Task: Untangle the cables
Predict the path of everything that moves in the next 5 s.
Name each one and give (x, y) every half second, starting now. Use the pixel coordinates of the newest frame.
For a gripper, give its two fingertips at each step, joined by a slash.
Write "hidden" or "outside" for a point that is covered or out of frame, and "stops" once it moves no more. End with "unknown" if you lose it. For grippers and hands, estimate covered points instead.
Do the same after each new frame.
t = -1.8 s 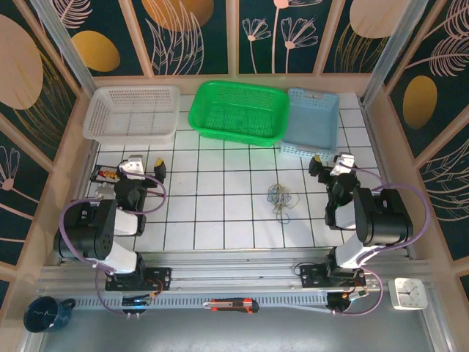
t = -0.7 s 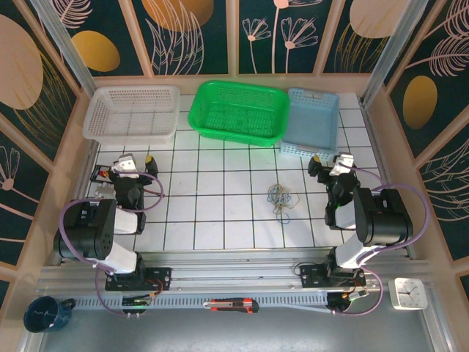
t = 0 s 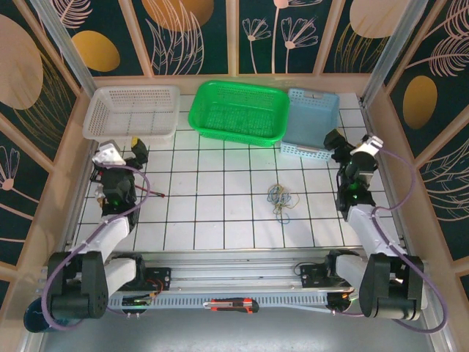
green plastic basket: (239, 113) (239, 113) (239, 113) (239, 113) (239, 113) (236, 117) (233, 122) stops
robot's left gripper: (106, 149)/(132, 139) (141, 134)/(163, 129) (174, 169)/(193, 165) (169, 167)/(187, 161) (168, 168)/(186, 161) (168, 172)/(185, 164) (168, 173)/(185, 164) (171, 166)/(188, 159) (198, 158)/(217, 156) stops
robot's right gripper: (337, 131)/(357, 145) (307, 139)/(322, 148) (281, 150)/(296, 158) (230, 96)/(242, 100) (208, 117)/(216, 121) (200, 127)/(208, 129) (190, 138)/(198, 139) (219, 108)/(229, 110) (271, 139)/(285, 147) (290, 142)/(303, 153) (306, 142)/(318, 153)

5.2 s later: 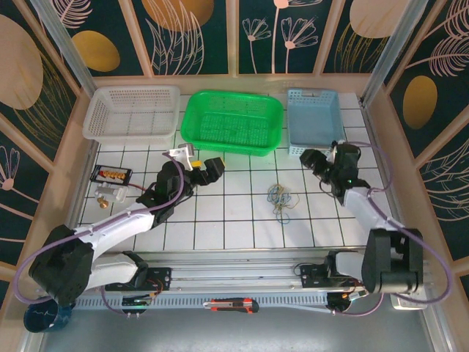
thin yellow cable: (284, 199) (284, 199) (284, 199) (270, 186) (258, 180) (246, 173) (240, 183) (234, 176) (229, 158) (231, 142) (259, 135)
thin white cable: (278, 199) (278, 199) (278, 199) (268, 190) (256, 184) (245, 179) (239, 189) (234, 184) (232, 191) (231, 197) (231, 198)
thin blue cable: (278, 202) (278, 202) (278, 202) (273, 194) (258, 186) (244, 178) (241, 191) (234, 186) (232, 192) (230, 197) (230, 197)
thin yellow cable: (279, 200) (279, 200) (279, 200) (270, 192) (258, 187) (246, 183) (243, 192) (237, 190) (236, 194) (234, 198) (234, 199)
robot's left gripper: (201, 162)/(221, 159) (204, 164)/(223, 161) (204, 164)/(223, 161) (200, 169)/(219, 165) (196, 170)/(216, 169) (205, 172)/(225, 177) (217, 172)/(236, 181) (228, 172)/(243, 182) (228, 180)/(237, 185) (225, 184)/(234, 189) (222, 174)/(238, 182)
robot's right gripper: (303, 156)/(314, 165) (300, 185)/(309, 191) (297, 196)/(301, 199) (277, 166)/(277, 166) (256, 149)/(256, 149) (249, 159)/(249, 159) (239, 163)/(239, 163) (232, 163)/(232, 163) (231, 146)/(231, 146) (248, 121)/(248, 121) (272, 110)/(272, 110)

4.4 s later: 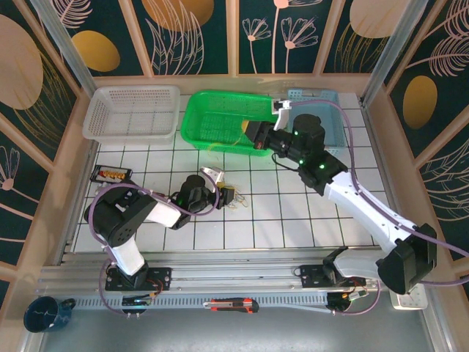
thin yellow cable: (226, 144) (254, 136) (281, 129) (309, 122) (306, 130) (304, 134) stops
robot's left gripper: (225, 184)/(234, 189) (223, 177)/(237, 184) (216, 167)/(235, 175) (209, 164)/(229, 169) (208, 165)/(229, 170) (207, 165)/(228, 168) (202, 177)/(222, 177) (208, 177)/(228, 178) (177, 180)/(197, 174) (178, 181)/(197, 176) (181, 183)/(202, 178)
robot's right gripper: (244, 124)/(244, 124) (267, 112)/(267, 112) (309, 100)/(309, 100) (327, 107)/(327, 107) (320, 105)/(329, 109) (298, 121)/(307, 124) (253, 173)/(264, 174) (250, 177)/(260, 178) (226, 181)/(236, 180) (222, 187)/(227, 186) (223, 179)/(225, 179)

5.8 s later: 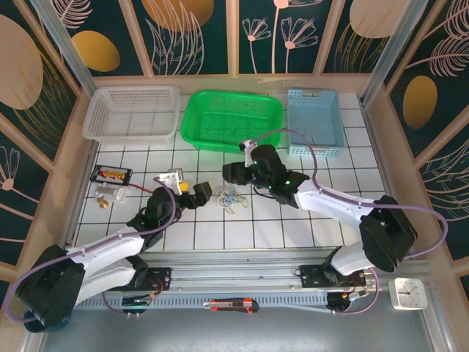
thin white cable: (230, 199) (230, 199) (230, 199) (230, 199) (230, 199) (230, 199) (230, 199) (230, 197) (232, 194) (232, 186) (231, 176)
robot's left gripper: (188, 184)/(208, 182) (188, 184)/(208, 182) (188, 183)/(208, 182) (189, 183)/(209, 183) (189, 183)/(210, 183) (190, 183)/(210, 183) (190, 183)/(210, 183) (192, 183)/(212, 184) (208, 177)/(227, 183) (213, 177)/(232, 184) (217, 174)/(234, 180)
robot's right gripper: (224, 169)/(235, 167) (228, 182)/(237, 181) (228, 184)/(232, 184) (228, 179)/(228, 179) (225, 178)/(235, 177) (226, 186)/(235, 185) (231, 188)/(231, 188) (227, 174)/(227, 174) (228, 173)/(228, 173) (226, 167)/(226, 167) (223, 160)/(223, 160)

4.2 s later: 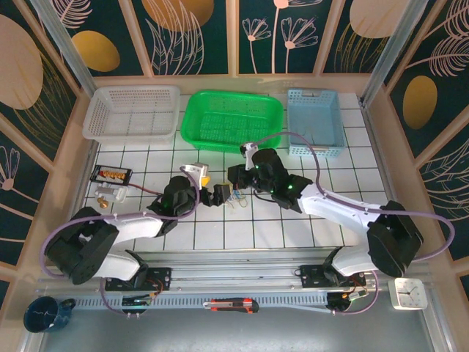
thin white cable: (232, 194) (232, 183) (231, 172) (231, 162) (232, 158) (233, 163) (233, 167) (233, 170) (234, 166) (250, 137) (266, 108)
thin blue cable: (235, 194) (233, 191) (232, 188) (230, 185) (230, 186) (233, 192) (236, 199) (238, 204) (238, 205) stops
thin yellow cable: (236, 197) (233, 195) (231, 192) (228, 190) (228, 190) (234, 194) (239, 199) stops
robot's left gripper: (210, 178)/(229, 184) (214, 173)/(233, 180) (216, 179)/(231, 184) (215, 183)/(230, 187) (211, 183)/(229, 189) (211, 173)/(230, 181) (223, 169)/(241, 179) (215, 176)/(233, 186) (226, 171)/(243, 182) (235, 176)/(245, 182) (230, 187)/(238, 191)
robot's right gripper: (228, 171)/(228, 171) (226, 167)/(226, 167) (225, 147)/(225, 147) (247, 117)/(247, 117) (248, 111)/(248, 111) (245, 114)/(245, 114) (235, 121)/(235, 121) (235, 121)/(235, 121) (231, 123)/(231, 123) (232, 106)/(232, 106) (273, 65)/(273, 65)

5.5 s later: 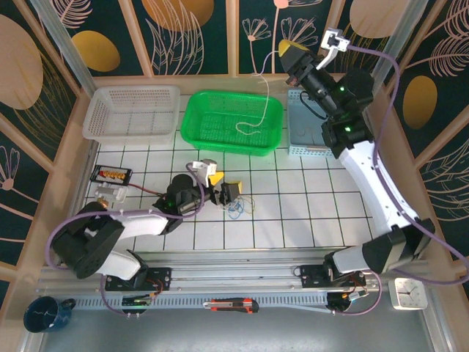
thin white cable: (258, 99) (259, 88) (246, 122) (241, 133) stops
robot's left gripper: (224, 174)/(240, 183) (205, 164)/(224, 167) (200, 162)/(221, 161) (202, 159)/(222, 156) (203, 162)/(223, 158) (201, 164)/(221, 161) (205, 163)/(226, 160) (201, 176)/(222, 174) (193, 178)/(214, 174) (193, 179)/(214, 175) (197, 176)/(217, 175)
robot's right gripper: (282, 43)/(282, 43) (271, 53)/(271, 53) (252, 96)/(259, 100) (253, 95)/(263, 99) (247, 127)/(258, 128) (250, 148)/(262, 149) (242, 165)/(253, 165) (234, 180)/(244, 180) (234, 184)/(242, 184) (236, 185)/(236, 185) (233, 169)/(233, 169)

